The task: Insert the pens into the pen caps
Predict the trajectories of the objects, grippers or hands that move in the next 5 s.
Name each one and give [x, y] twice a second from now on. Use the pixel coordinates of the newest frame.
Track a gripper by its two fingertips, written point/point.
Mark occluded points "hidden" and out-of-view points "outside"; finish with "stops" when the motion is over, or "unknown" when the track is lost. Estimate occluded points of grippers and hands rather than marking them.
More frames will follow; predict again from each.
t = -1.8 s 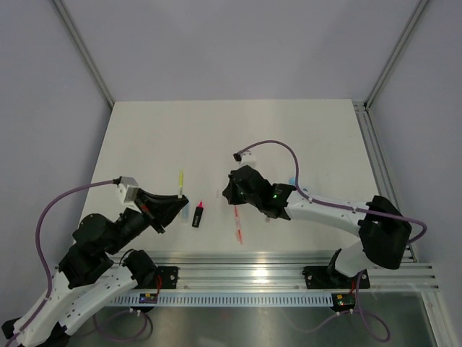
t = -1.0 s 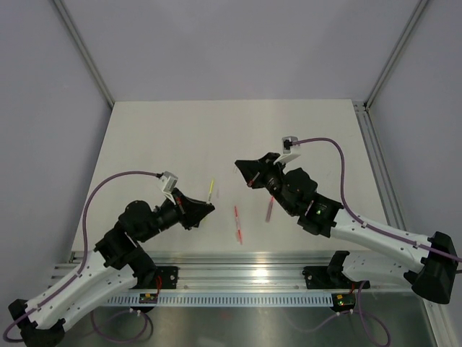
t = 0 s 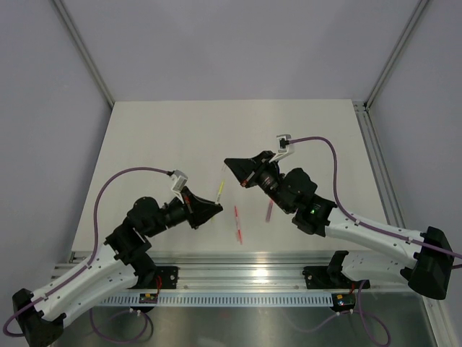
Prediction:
clear pen cap: [224, 168] [223, 170] [223, 172] [223, 172] [222, 172] [221, 173] [222, 178] [222, 182] [222, 187] [223, 193] [223, 192]
robot's left gripper: [222, 206]/[222, 206] [220, 204]/[221, 205] [220, 204]/[220, 204] [219, 205]/[219, 206] [219, 206]/[220, 206] [219, 206]/[220, 206] [219, 206]/[220, 207] [221, 207]/[221, 207] [221, 211]/[222, 212] [221, 214]/[221, 215] [217, 222]/[218, 223]
robot's right gripper: [228, 159]/[228, 159] [227, 162]/[227, 162] [227, 164]/[227, 164] [227, 163]/[227, 163] [226, 164]/[226, 164] [225, 166]/[225, 166] [224, 175]/[224, 175] [226, 176]/[226, 176] [224, 181]/[224, 181] [225, 187]/[225, 187] [223, 196]/[223, 196]

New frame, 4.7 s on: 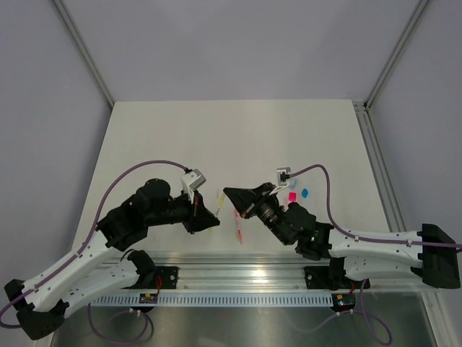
thin yellow pen: [217, 212] [218, 207] [219, 203] [220, 200] [221, 202] [223, 202] [232, 191] [245, 185] [251, 190] [251, 194] [250, 197]
clear pen cap: [223, 195] [222, 189] [221, 183] [220, 179] [221, 182] [224, 181] [235, 171] [248, 167] [252, 174] [249, 178] [247, 181]
robot's left gripper: [219, 218]/[219, 219] [221, 222]/[221, 222] [227, 206]/[228, 207] [227, 206]/[227, 207] [228, 209]/[228, 210] [229, 209]/[229, 209] [225, 207]/[230, 218] [207, 195]/[217, 210] [180, 170]/[204, 183] [142, 159]/[172, 158] [142, 156]/[171, 153]
robot's right gripper: [225, 192]/[225, 192] [226, 194]/[226, 194] [223, 195]/[231, 193] [225, 194]/[235, 190] [216, 201]/[223, 196] [220, 196]/[221, 195] [233, 182]/[234, 181] [244, 176]/[246, 176] [251, 187]/[253, 187] [248, 189]/[250, 188] [248, 192]/[250, 191]

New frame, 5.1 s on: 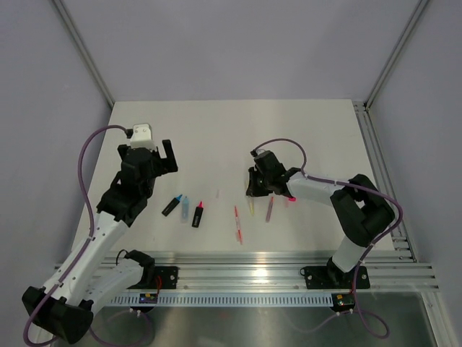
thin orange-red pen: [238, 225] [238, 225] [238, 225] [238, 225] [238, 225] [238, 225] [238, 225] [238, 225] [239, 224] [242, 221] [243, 207]
robot's left gripper: [143, 156]/[171, 153] [147, 155]/[175, 153] [152, 156]/[180, 155] [155, 156]/[182, 156] [162, 156]/[188, 157] [159, 162]/[184, 166] [159, 172]/[184, 178] [160, 172]/[184, 179] [160, 172]/[184, 179] [161, 172]/[186, 179] [167, 173]/[190, 179]
robot's right gripper: [249, 193]/[250, 193] [248, 191]/[249, 191] [247, 192]/[252, 191] [246, 188]/[255, 188] [248, 192]/[258, 192] [237, 211]/[248, 209] [236, 216]/[244, 215] [236, 219]/[241, 218] [238, 220]/[241, 219] [239, 218]/[241, 218] [242, 203]/[243, 203]

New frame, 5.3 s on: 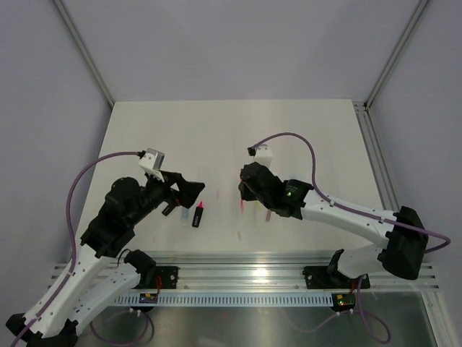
thin orange-red pen: [242, 191] [245, 180] [245, 181] [242, 185] [236, 184] [218, 179] [201, 173] [191, 170] stops
robot's left gripper: [182, 175]/[204, 183] [216, 188]/[227, 193] [232, 199]/[242, 204] [240, 198]/[244, 200] [242, 198]/[243, 199] [235, 195]/[236, 196] [209, 181]/[211, 182] [194, 180]/[195, 181] stops
robot's right gripper: [242, 186]/[243, 186] [245, 176]/[247, 176] [247, 175]/[248, 174] [242, 180]/[243, 180] [240, 181]/[241, 181] [245, 190]/[256, 188] [240, 221]/[243, 221] [221, 240]/[230, 239] [223, 244]/[234, 242] [230, 242]/[240, 240] [235, 233]/[246, 232]

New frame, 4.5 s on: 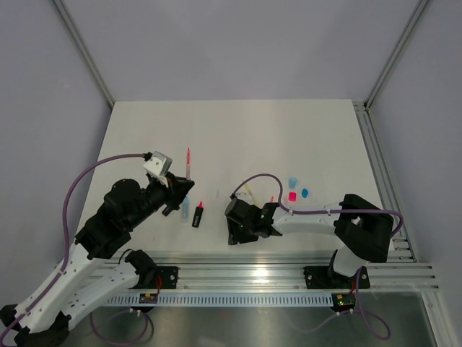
thin orange-red pen: [188, 172] [189, 172] [190, 172] [190, 172] [191, 172] [191, 172] [191, 172] [189, 172] [180, 170] [175, 169] [175, 168]
robot's left gripper: [192, 180]/[194, 181] [192, 180]/[194, 181] [193, 180]/[195, 181] [193, 181]/[195, 182] [195, 181]/[196, 182] [194, 181]/[196, 182] [195, 181]/[197, 182] [194, 181]/[196, 182] [182, 177]/[184, 178] stops
robot's right gripper: [230, 242]/[240, 240] [235, 233]/[246, 232] [247, 221]/[255, 221] [265, 221]/[272, 221] [263, 222]/[274, 222] [261, 224]/[268, 224] [259, 225]/[265, 225] [259, 222]/[262, 221] [237, 217]/[238, 217] [235, 217]/[238, 215] [236, 221]/[243, 215]

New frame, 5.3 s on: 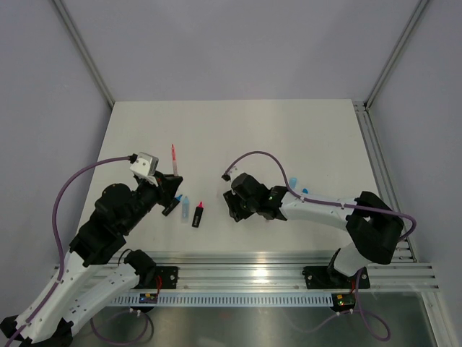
robot's right gripper: [231, 214]/[239, 208] [223, 222]/[228, 222] [224, 226]/[235, 227] [229, 220]/[240, 221] [231, 214]/[243, 216] [228, 209]/[240, 210] [231, 208]/[237, 209] [232, 209]/[237, 208] [233, 209]/[235, 208] [230, 211]/[234, 210] [231, 213]/[236, 212]

